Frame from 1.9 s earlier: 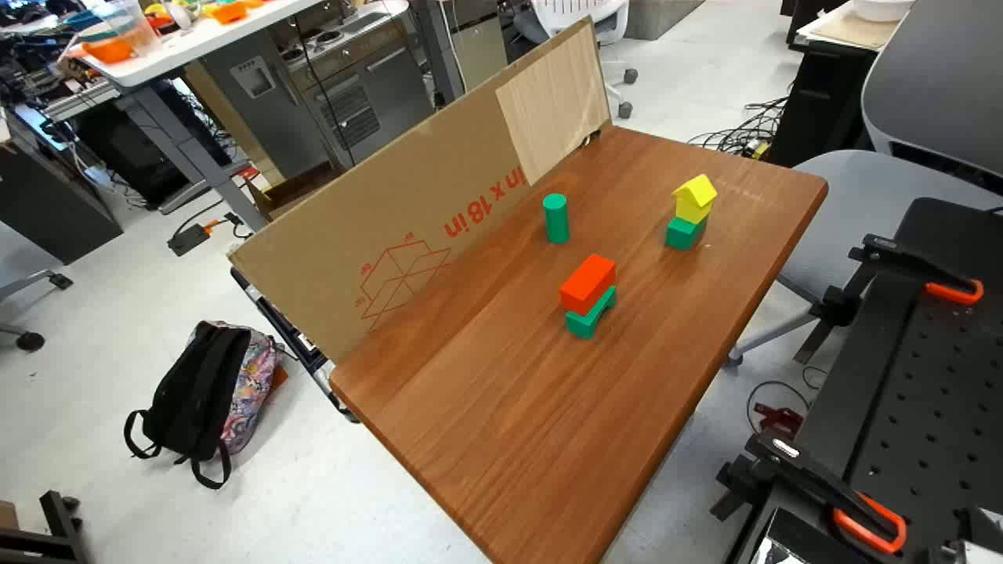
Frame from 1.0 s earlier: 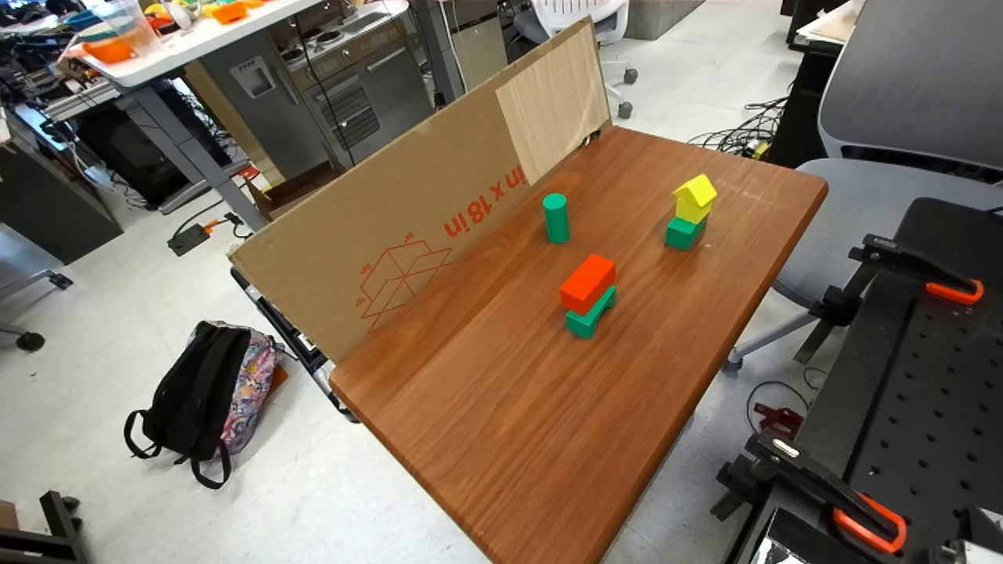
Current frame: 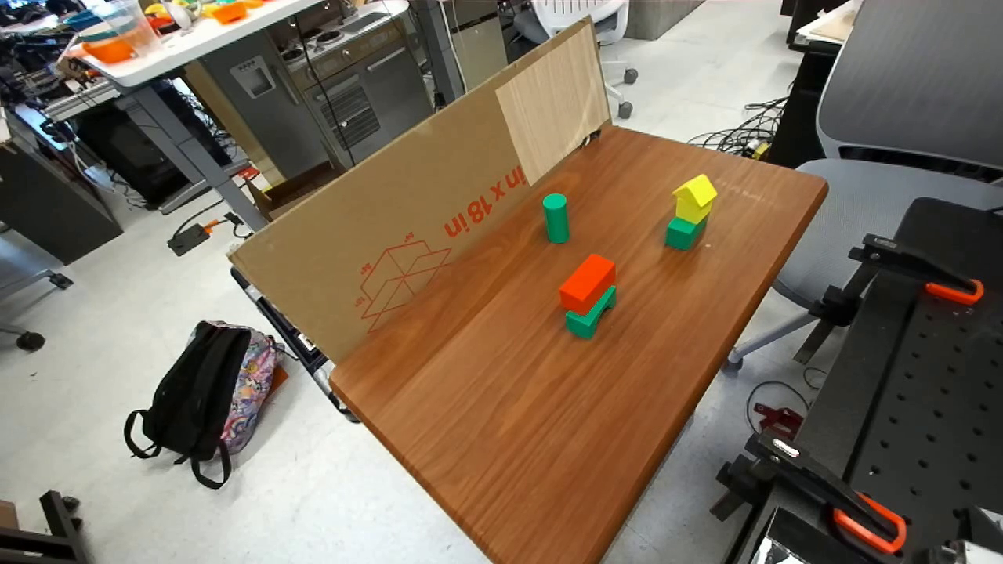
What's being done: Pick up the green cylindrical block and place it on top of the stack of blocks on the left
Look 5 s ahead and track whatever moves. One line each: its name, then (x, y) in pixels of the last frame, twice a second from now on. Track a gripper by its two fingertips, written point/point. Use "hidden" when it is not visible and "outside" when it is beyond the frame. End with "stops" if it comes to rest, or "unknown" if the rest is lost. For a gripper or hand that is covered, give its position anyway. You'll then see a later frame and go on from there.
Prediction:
gripper: outside outside outside outside outside outside outside outside outside (835, 122)/(790, 189) (710, 168)/(666, 220)

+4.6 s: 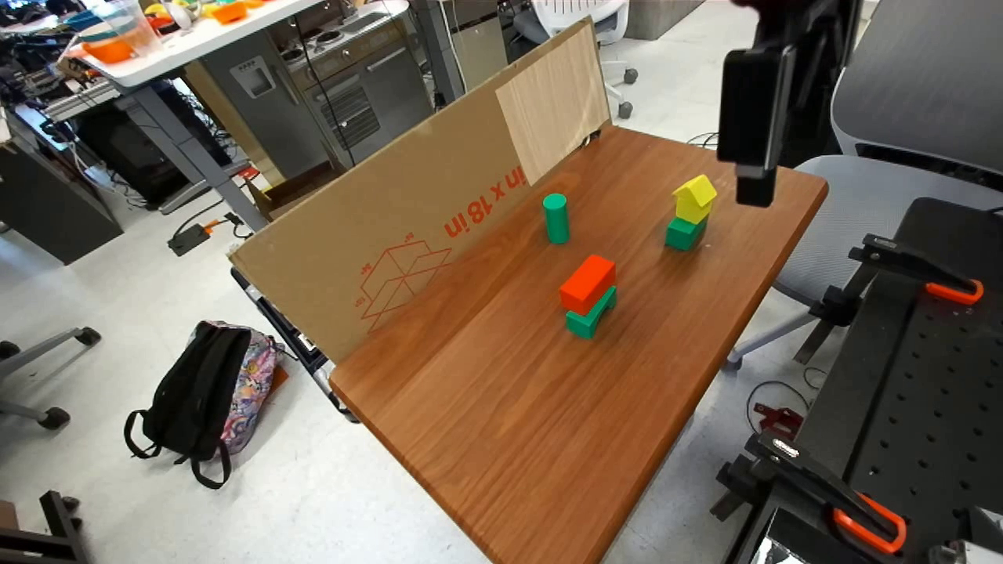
green cylindrical block: (556, 218) (556, 218) (556, 218) (556, 218) (556, 218) (555, 218) (549, 211) (551, 193) (584, 190) (614, 212) (611, 240)
gripper: (807, 140)/(763, 202) (691, 169)/(647, 218) (633, 186)/(590, 229) (591, 188)/(548, 227) (572, 192)/(528, 230) (557, 216)/(535, 236) (556, 206)/(539, 219) (553, 187)/(535, 202) (591, 173)/(571, 191) (627, 210)/(607, 230) (610, 236)/(591, 256)

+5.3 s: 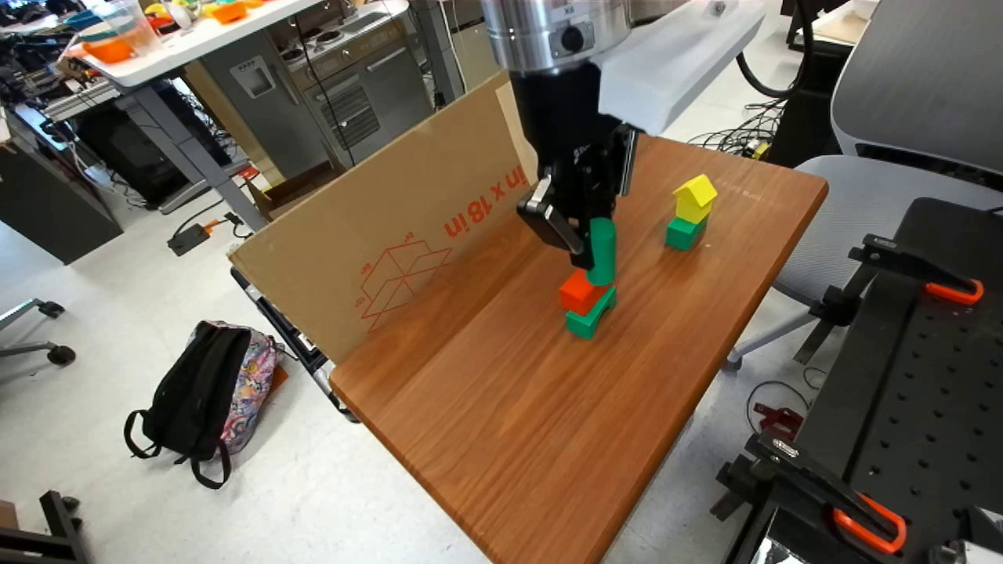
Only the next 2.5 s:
gripper: (602, 245)/(585, 266) (604, 249)/(587, 270) (599, 240)/(582, 261) (595, 228)/(577, 247) (598, 234)/(580, 253) (599, 222)/(563, 257)

